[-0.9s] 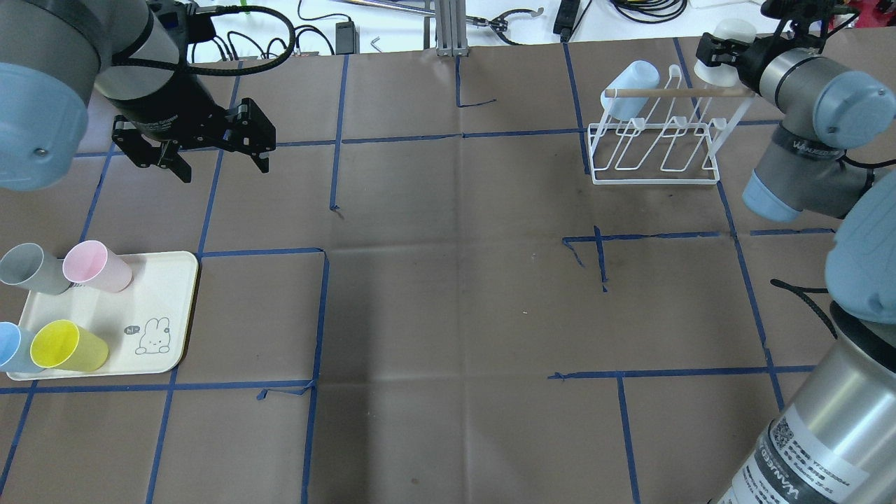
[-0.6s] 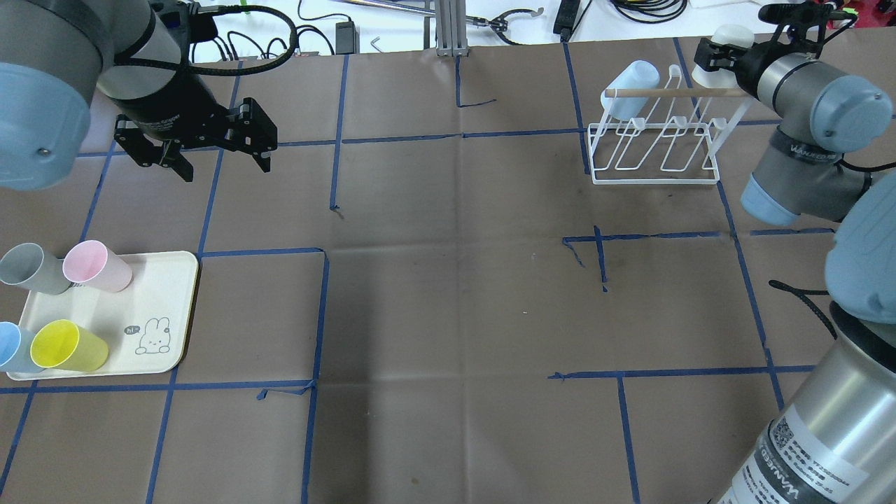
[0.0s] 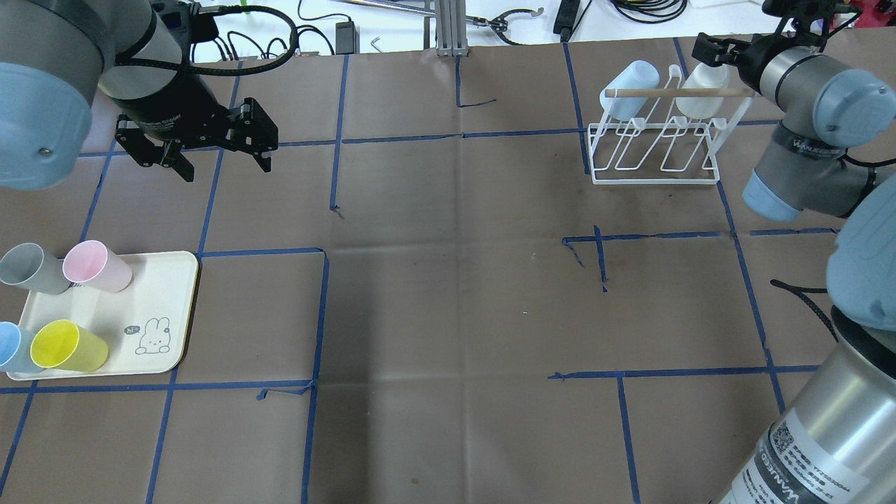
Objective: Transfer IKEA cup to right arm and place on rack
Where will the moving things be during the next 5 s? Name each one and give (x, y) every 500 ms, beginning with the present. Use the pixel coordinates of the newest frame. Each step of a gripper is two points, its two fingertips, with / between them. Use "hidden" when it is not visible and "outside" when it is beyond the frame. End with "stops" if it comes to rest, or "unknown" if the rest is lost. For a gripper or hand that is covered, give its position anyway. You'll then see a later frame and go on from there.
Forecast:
robot's right gripper: (702, 38)/(752, 40) (708, 20)/(760, 23) (695, 19)/(746, 26) (672, 43)/(728, 53) (654, 109)/(721, 116) (616, 139)/(690, 139) (616, 137)/(692, 136) (619, 144)/(695, 142) (613, 161)/(690, 162) (618, 180)/(696, 183) (618, 184)/(697, 187)

